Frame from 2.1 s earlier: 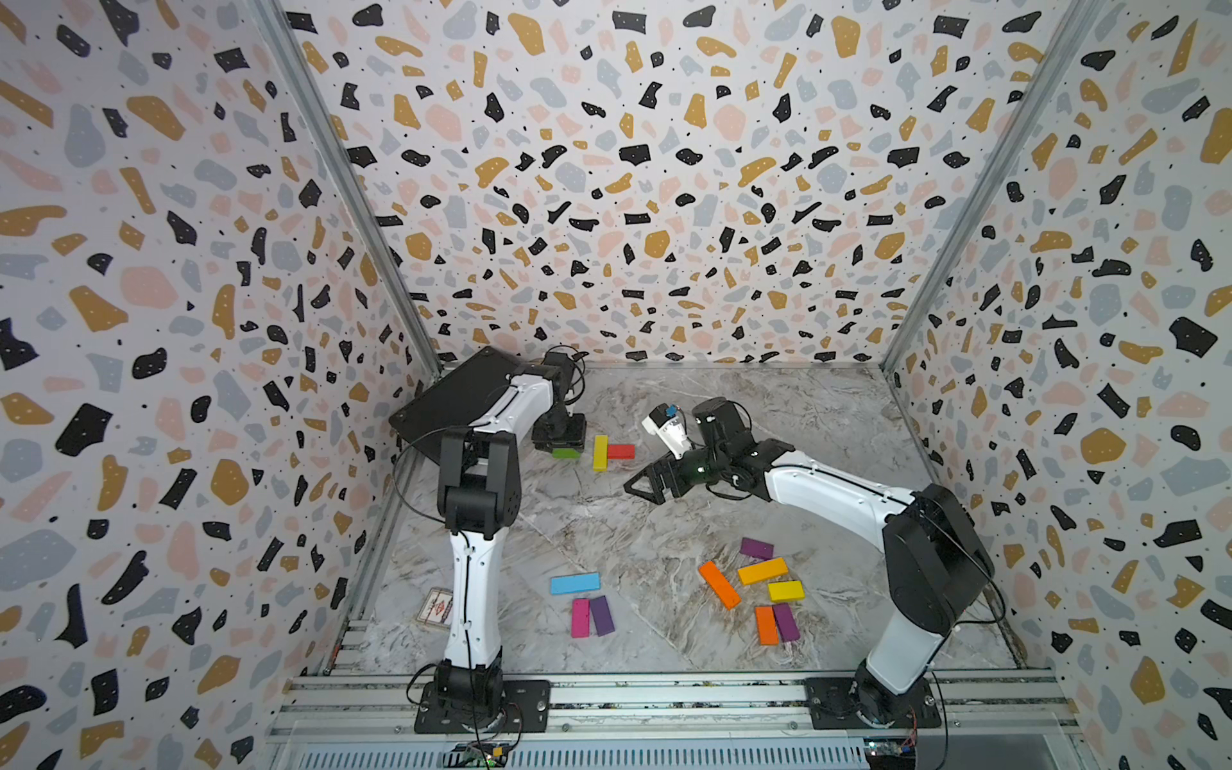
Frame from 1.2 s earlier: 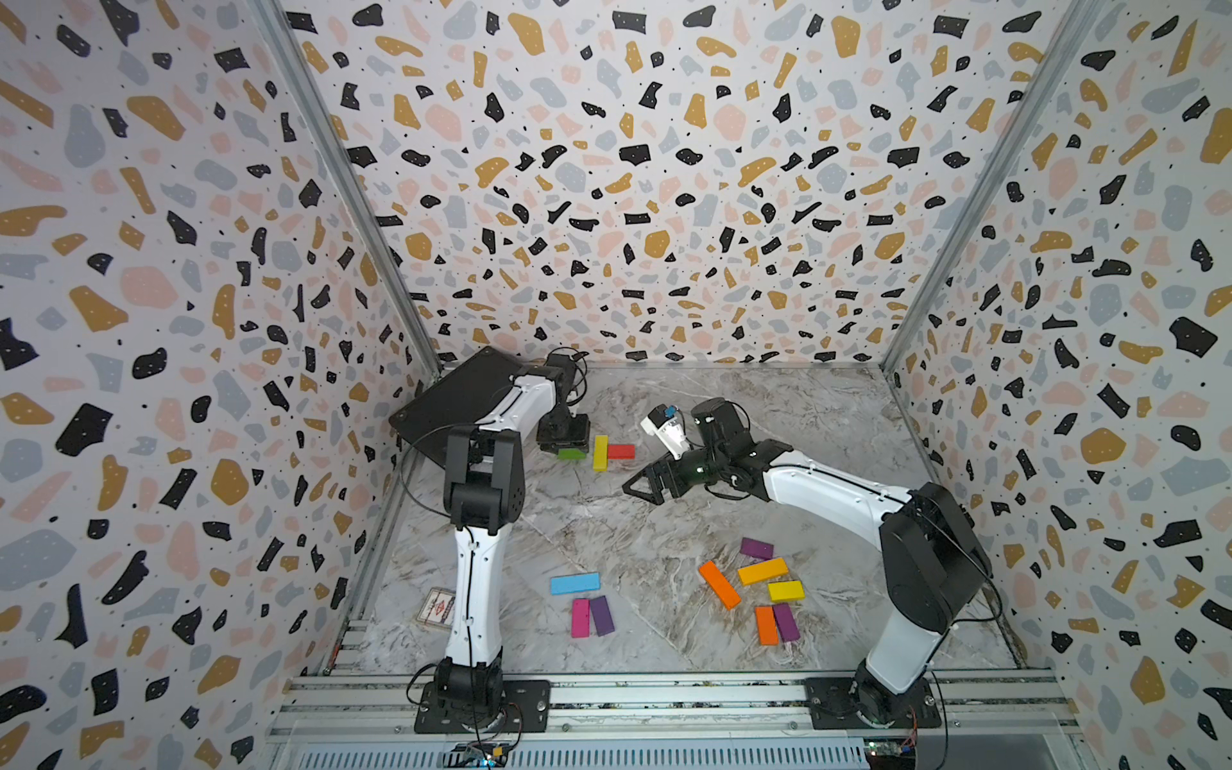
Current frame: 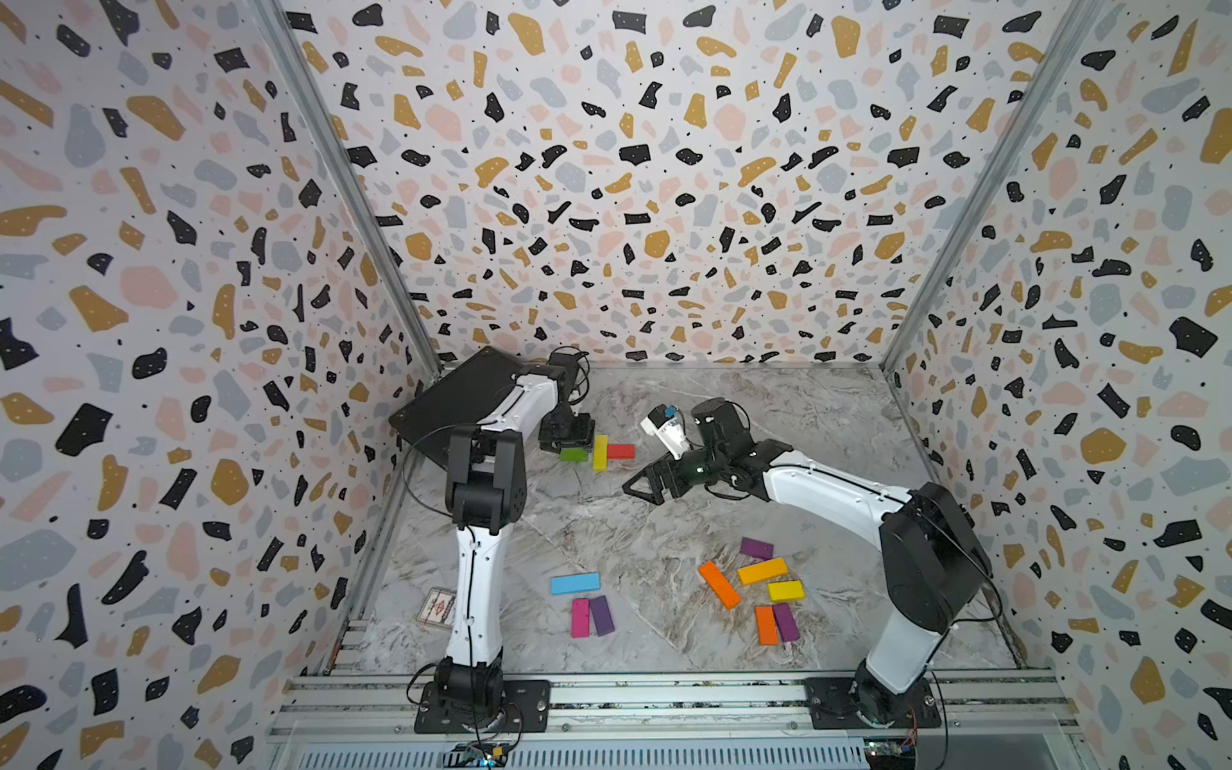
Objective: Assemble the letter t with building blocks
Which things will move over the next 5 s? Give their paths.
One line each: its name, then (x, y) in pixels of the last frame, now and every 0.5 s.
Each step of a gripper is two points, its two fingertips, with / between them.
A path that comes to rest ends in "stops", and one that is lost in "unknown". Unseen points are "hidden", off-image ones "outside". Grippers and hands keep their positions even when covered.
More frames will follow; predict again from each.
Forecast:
left gripper: (572, 445)/(572, 460) (556, 428)/(556, 440) (543, 447)/(543, 457) (546, 448)/(546, 457) (550, 449)/(550, 458) (556, 449)/(556, 457) stops

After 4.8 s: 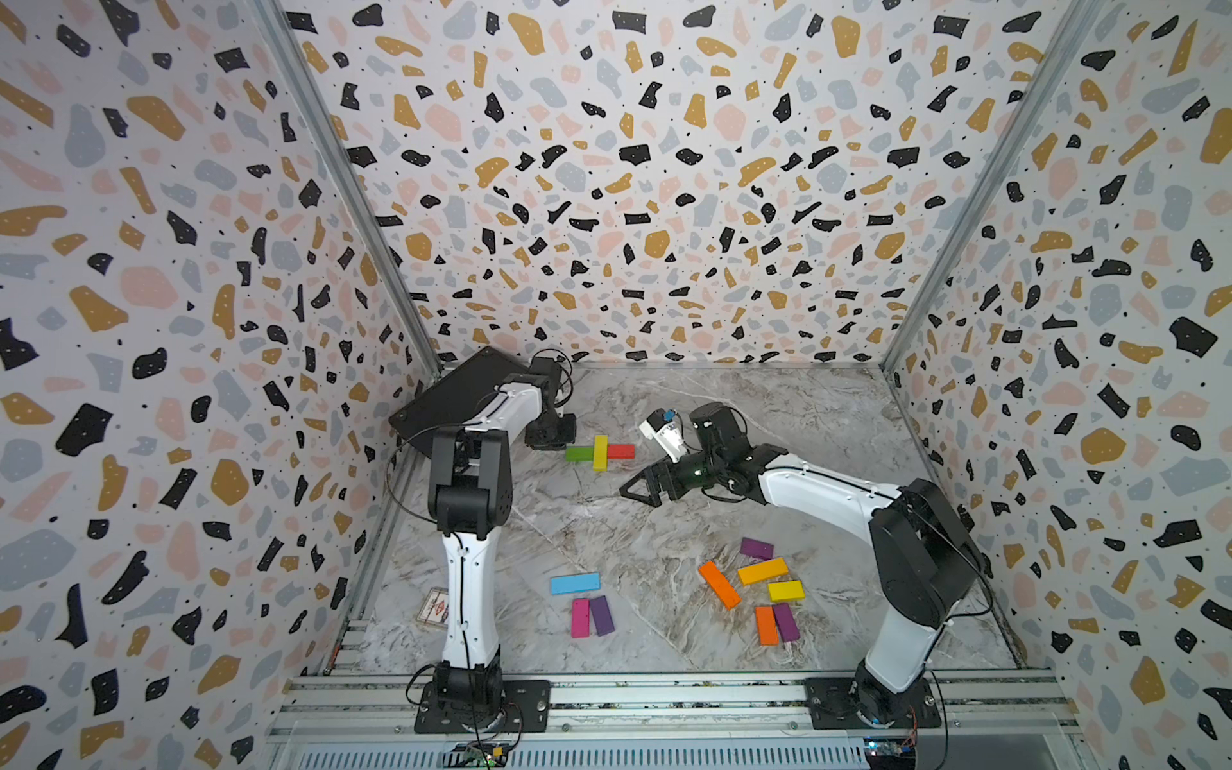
left gripper: (558, 443)/(558, 450) (555, 435)/(555, 448) (586, 478)/(584, 506) (576, 527)/(579, 560) (566, 545)/(566, 579) (556, 545)/(556, 579) (552, 537)/(552, 570) (547, 518)/(549, 549) (539, 522)/(541, 554) stops
right gripper: (620, 491)/(654, 506) (623, 495)/(659, 510) (625, 531)/(662, 548) (633, 581)/(666, 603) (614, 597)/(643, 614) (601, 608)/(628, 628) (599, 606)/(628, 626) (591, 618)/(616, 635) (589, 618)/(616, 635) (581, 616)/(604, 629) (589, 612)/(612, 624)

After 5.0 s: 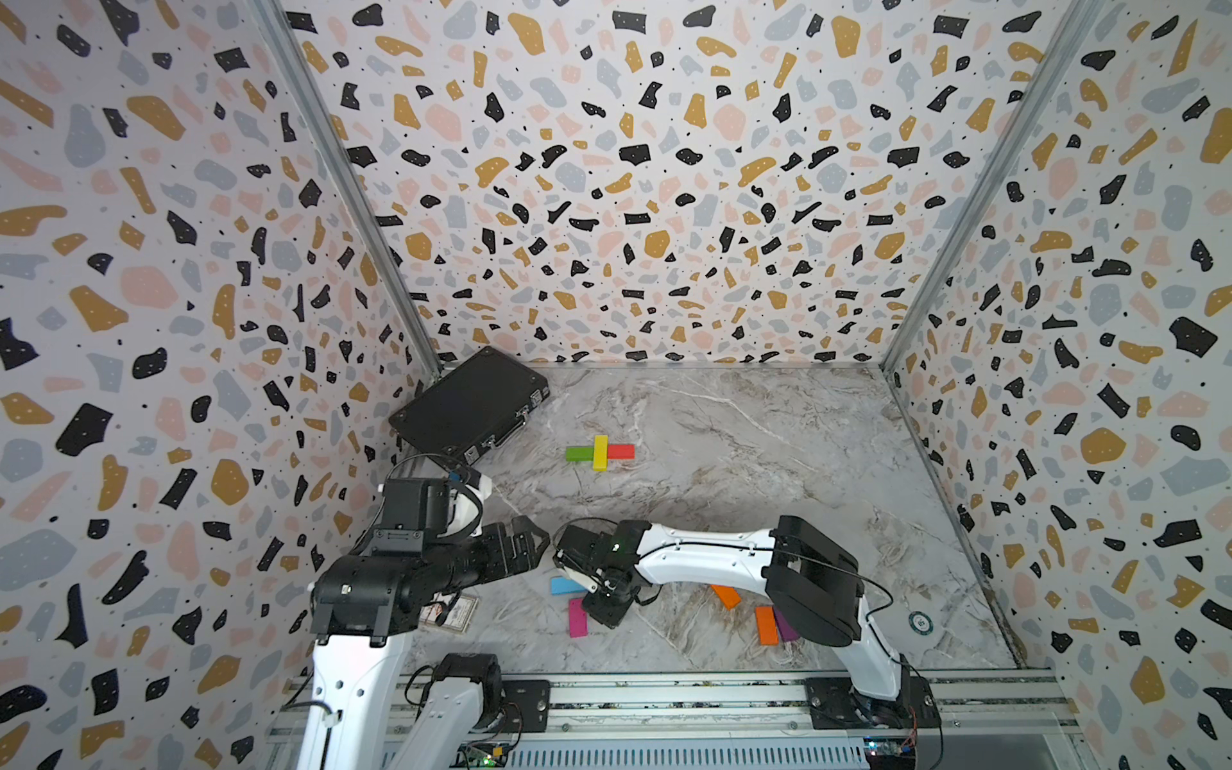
left gripper: (539, 524)/(541, 556) (551, 516)/(552, 549) (548, 497)/(549, 527) (539, 489)/(541, 517) (540, 489)/(541, 516) (542, 491)/(543, 514) (575, 488)/(577, 509) (580, 496)/(602, 494) stops
right gripper: (589, 612)/(612, 624) (618, 585)/(641, 595) (605, 514)/(626, 520) (598, 498)/(621, 498) (595, 497)/(617, 498) (593, 497)/(613, 513) (641, 529)/(669, 553) (666, 534)/(699, 561) (671, 544)/(706, 569) stops

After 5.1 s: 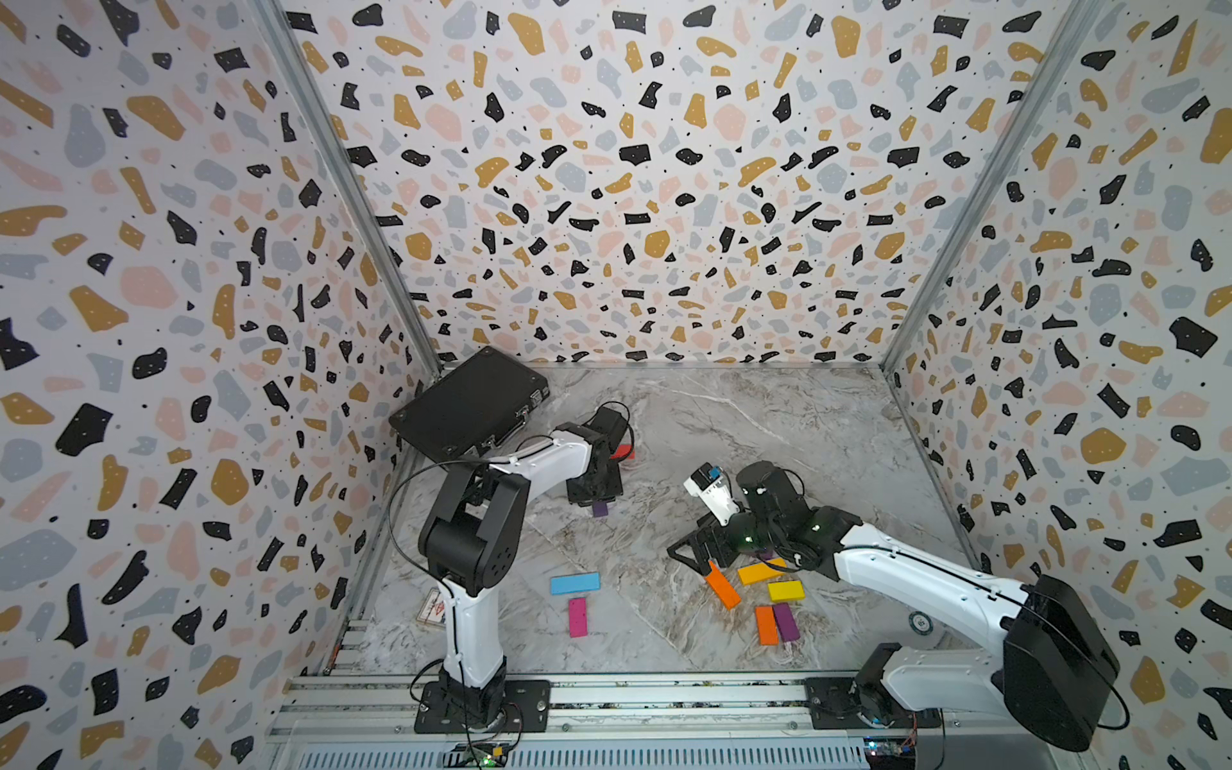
right gripper: (666, 551)/(705, 576) (665, 537)/(702, 560) (663, 527)/(701, 547) stops

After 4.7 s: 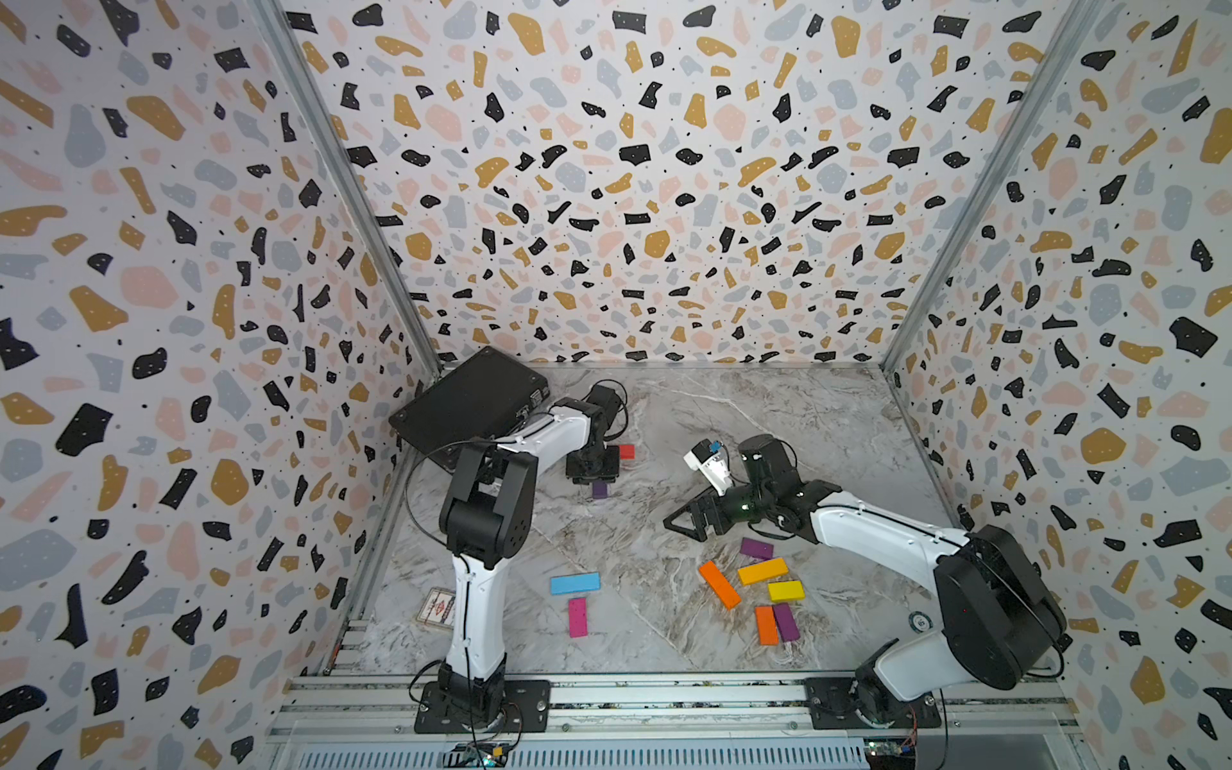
left gripper: (587, 481)/(610, 481) (572, 498)/(596, 497) (564, 512)/(588, 510) (583, 499)/(600, 498) (589, 491)/(604, 491) (589, 491)/(604, 491) (589, 489)/(604, 489) (589, 490)/(604, 490) (574, 504)/(594, 503) (553, 585)/(582, 582) (553, 612)/(582, 608)
right gripper: (664, 524)/(701, 541) (665, 520)/(703, 539) (668, 521)/(706, 541) (666, 526)/(705, 545) (664, 526)/(703, 545) (664, 526)/(703, 545) (664, 526)/(703, 545) (664, 526)/(703, 545) (669, 528)/(707, 548) (668, 571)/(710, 592) (666, 587)/(708, 608)

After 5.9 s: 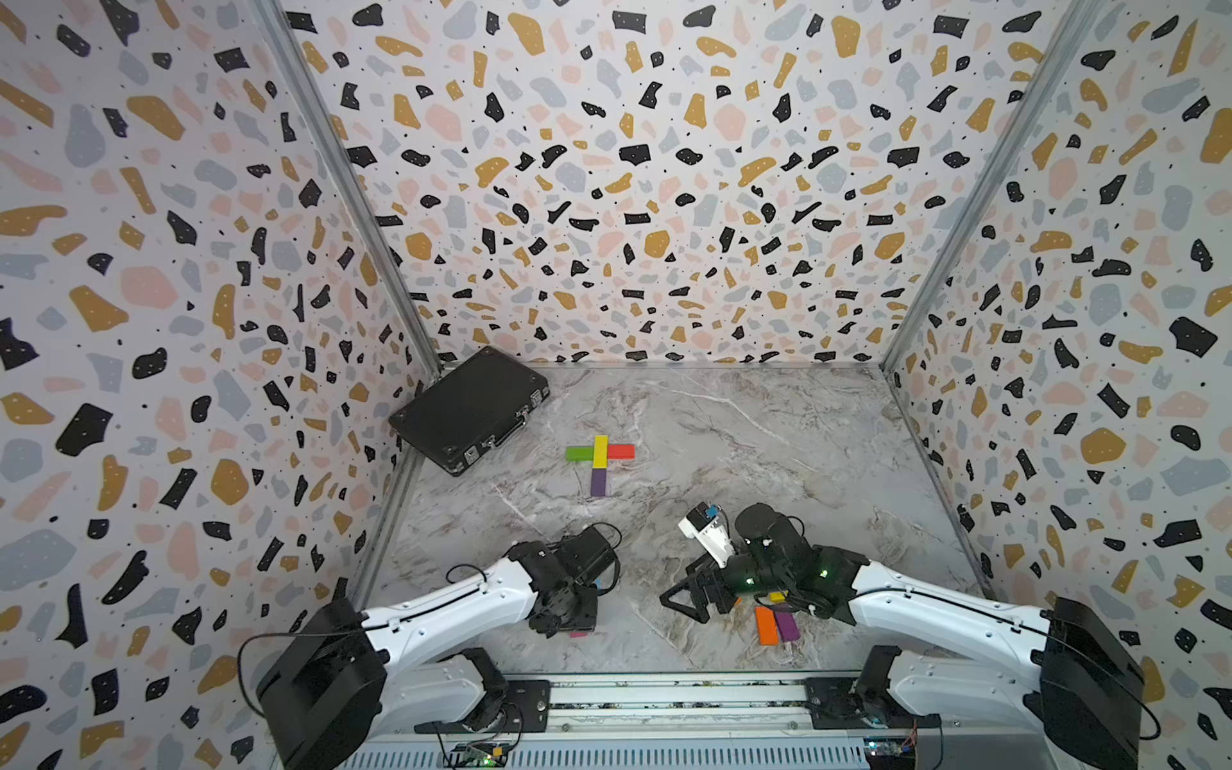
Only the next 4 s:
magenta block: (578, 616) (581, 602) (584, 589) (588, 570) (592, 535) (596, 524) (597, 521) stops
left gripper: (562, 628)/(589, 626) (566, 612)/(592, 611) (570, 597)/(596, 597) (575, 576)/(599, 576) (581, 536)/(604, 536) (584, 525)/(607, 525) (585, 521)/(608, 521) stops
right gripper: (660, 599)/(703, 622) (658, 595)/(700, 618) (655, 592)/(697, 615) (655, 584)/(697, 607) (662, 560)/(703, 580) (659, 544)/(699, 563) stops

